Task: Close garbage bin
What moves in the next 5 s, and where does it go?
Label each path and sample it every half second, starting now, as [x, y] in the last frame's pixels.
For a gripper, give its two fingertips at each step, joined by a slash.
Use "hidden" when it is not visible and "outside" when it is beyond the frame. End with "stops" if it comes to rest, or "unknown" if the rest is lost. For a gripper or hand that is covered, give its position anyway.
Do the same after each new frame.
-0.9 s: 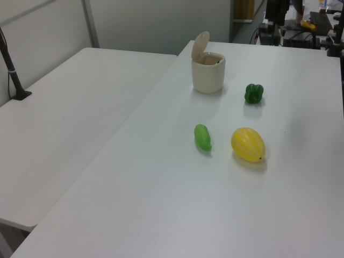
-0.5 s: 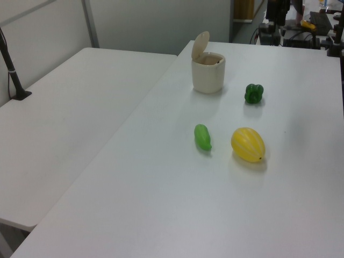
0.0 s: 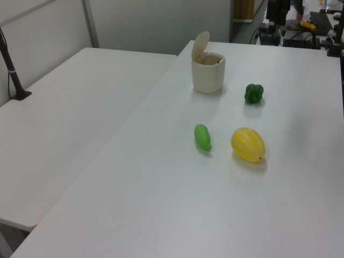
gripper: [282, 26]/[272, 32] [282, 26]/[272, 33] [278, 33]/[274, 37] [268, 34]/[266, 36] [250, 26]/[247, 28] [233, 14]/[231, 14] [218, 8]/[215, 8] [211, 4]/[208, 4] [202, 14]/[199, 14] [199, 27]/[197, 27] [198, 29]/[197, 30]

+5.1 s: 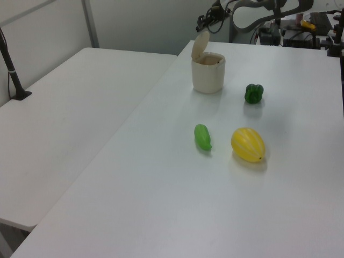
white garbage bin lid: [200, 45] [202, 46] [206, 51] [207, 56] [207, 58] stops
gripper: [198, 30]/[197, 30] [199, 36]/[199, 36] [206, 48]/[206, 48] [210, 58]/[209, 58] [210, 60]/[210, 60] [210, 60]/[210, 60] [209, 59]/[209, 59] [220, 45]/[220, 45] [244, 45]/[241, 46] [262, 50]/[254, 57] [268, 45]/[259, 54]

